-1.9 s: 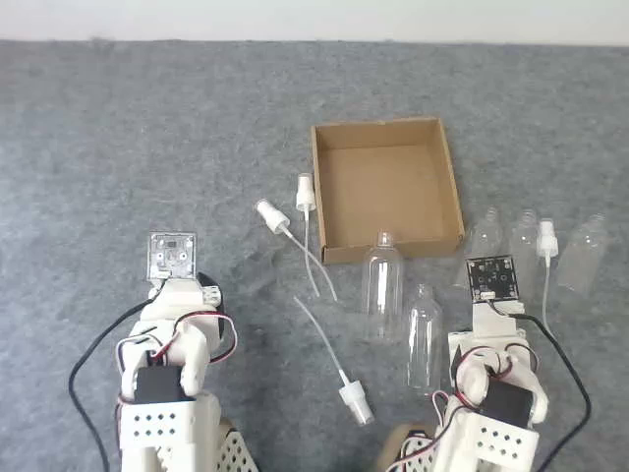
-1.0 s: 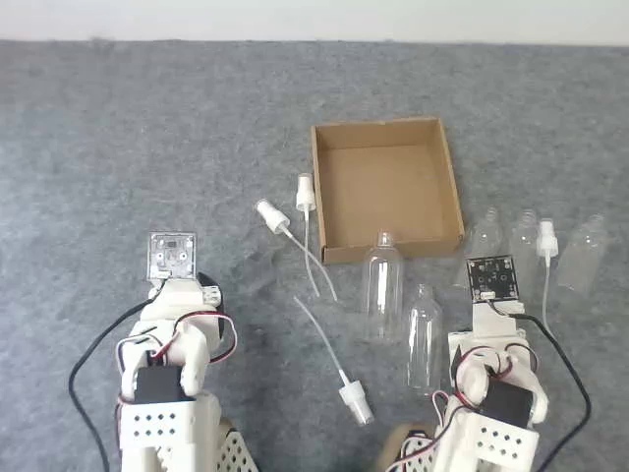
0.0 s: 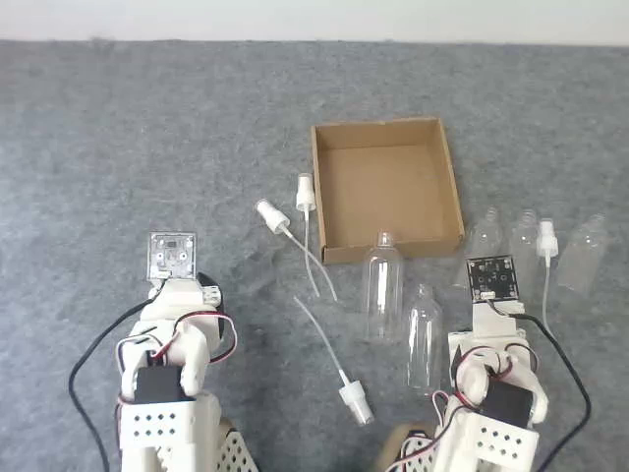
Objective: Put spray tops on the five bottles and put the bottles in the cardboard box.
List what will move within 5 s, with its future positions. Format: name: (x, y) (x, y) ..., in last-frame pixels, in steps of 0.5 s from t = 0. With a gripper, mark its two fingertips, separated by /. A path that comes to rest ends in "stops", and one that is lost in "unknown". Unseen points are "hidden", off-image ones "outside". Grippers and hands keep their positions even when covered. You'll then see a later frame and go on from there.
right gripper: (478, 332)/(470, 332) (478, 332)/(470, 332) (478, 332)/(470, 332) (478, 332)/(470, 332) (478, 332)/(470, 332) (478, 332)/(470, 332) (478, 332)/(470, 332) (478, 332)/(470, 332) (478, 332)/(470, 332) (483, 309)/(475, 309) (496, 278)/(488, 278)

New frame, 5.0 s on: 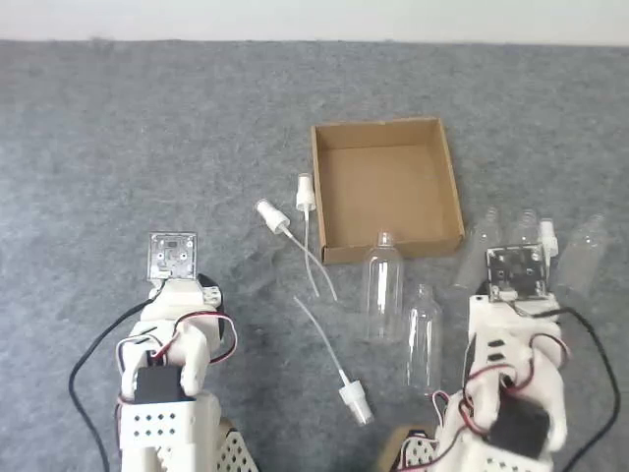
white spray top with tube: hidden hidden hidden hidden hidden hidden (611, 270) hidden (300, 275) (296, 284) (294, 298)
right gripper: (496, 278)/(488, 278) outside outside outside outside outside (614, 235)/(597, 238) (431, 222)/(416, 228) (317, 235)/(304, 243) (289, 255)/(275, 264) (290, 261)/(270, 273)

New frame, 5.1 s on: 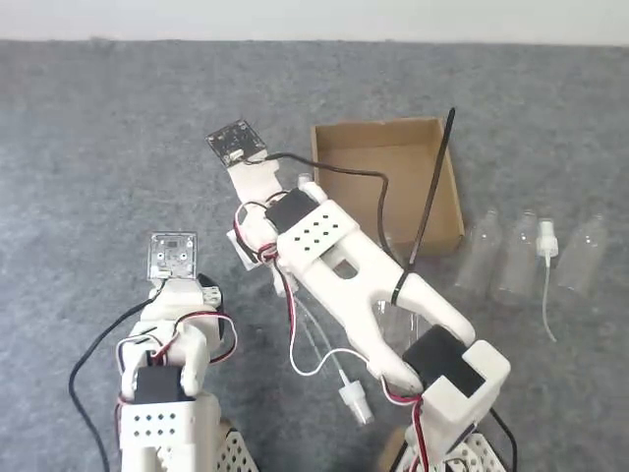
white spray top with tube: (547, 262) (547, 262) (547, 262) (547, 262) (547, 262) hidden hidden hidden hidden hidden (381, 219)
clear plastic bottle: (519, 258) (519, 258) hidden (519, 258) (519, 258) (521, 263) (521, 275) stops
clear plastic bottle: (582, 257) (582, 257) hidden (582, 257) (582, 257) (582, 257) (583, 258) (584, 259) (589, 261) (593, 262) (594, 263)
right gripper: (292, 262)/(269, 274) (377, 215)/(357, 226) (500, 229)/(477, 236) (547, 220)/(522, 224) (559, 221)/(533, 221) (563, 230)/(537, 230) (559, 242)/(536, 242) (555, 243)/(537, 243) (535, 215)/(517, 217) (494, 184)/(477, 189) (400, 187)/(384, 193)

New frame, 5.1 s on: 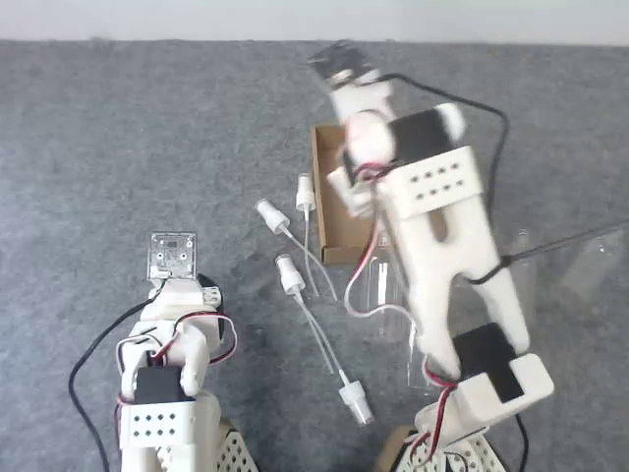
white spray top with tube: (381, 219) (313, 243) (306, 271) (307, 280) stops
right gripper: (379, 189)/(364, 196) (310, 213)/(295, 220) (302, 244)/(287, 252) (303, 241)/(279, 253) (358, 197)/(335, 206) (460, 215)/(437, 222) (563, 234)/(539, 238) (585, 232)/(559, 235) (603, 236)/(576, 236) (606, 258)/(571, 254) (601, 277)/(557, 275)

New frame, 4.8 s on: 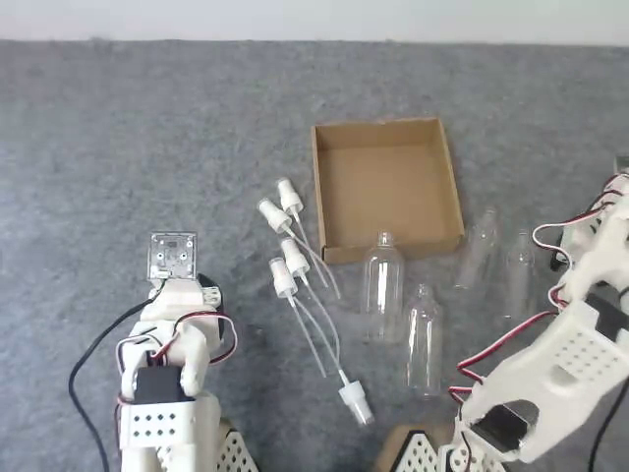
white spray top with tube: (343, 377) (343, 377) (343, 377) (343, 377) (343, 377) (343, 377) (343, 377) (289, 334) (234, 291) (191, 259) (196, 268)
clear plastic bottle: hidden hidden (570, 283) (570, 283) (575, 282) (580, 281) stops
left gripper: (193, 274)/(200, 272) (193, 274)/(200, 272) (196, 285)/(202, 287) (275, 321)/(277, 330) (310, 345)/(308, 359) (334, 366)/(328, 384) (358, 387)/(348, 409) (299, 333)/(298, 350) (240, 279)/(248, 292) (195, 236)/(210, 246) (200, 244)/(220, 253)
right gripper: (602, 269)/(555, 265) (599, 289)/(559, 289) (592, 297)/(554, 302) (592, 297)/(554, 302) (596, 296)/(558, 300) (600, 294)/(563, 299) stops

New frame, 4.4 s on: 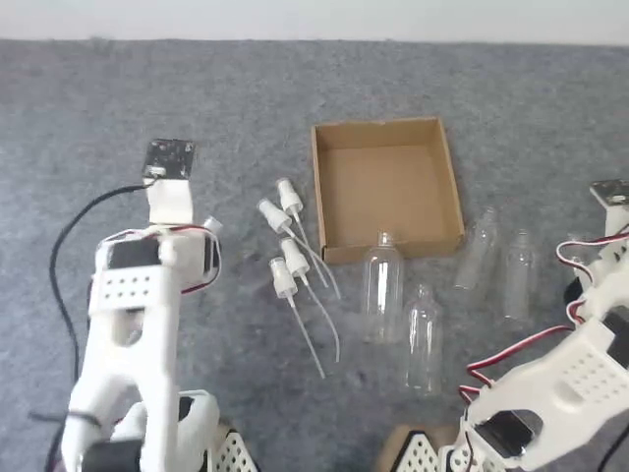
white spray top with tube: (191, 257) (195, 266) (199, 276) (203, 286) (200, 292) hidden hidden hidden hidden hidden (162, 195)
clear plastic bottle: (584, 280) (584, 280) (584, 280) (584, 280) (584, 280) (586, 280) (590, 278) (578, 274) (584, 271) hidden (393, 211)
left gripper: (194, 235)/(208, 245) (199, 242)/(218, 251) (204, 249)/(227, 258) (209, 257)/(237, 265) (204, 265)/(221, 274) (195, 269)/(211, 276) (193, 272)/(209, 278) (193, 273)/(209, 279) (194, 273)/(209, 279) (190, 243)/(206, 247) (155, 162)/(181, 162)
right gripper: (603, 292)/(566, 297) (603, 292)/(566, 298) (603, 291)/(565, 298) (602, 291)/(565, 299) (602, 291)/(565, 299) (604, 303)/(568, 311) (607, 281)/(570, 287) (593, 269)/(556, 276) (595, 271)/(558, 277) (593, 208)/(555, 214) (446, 201)/(409, 217)

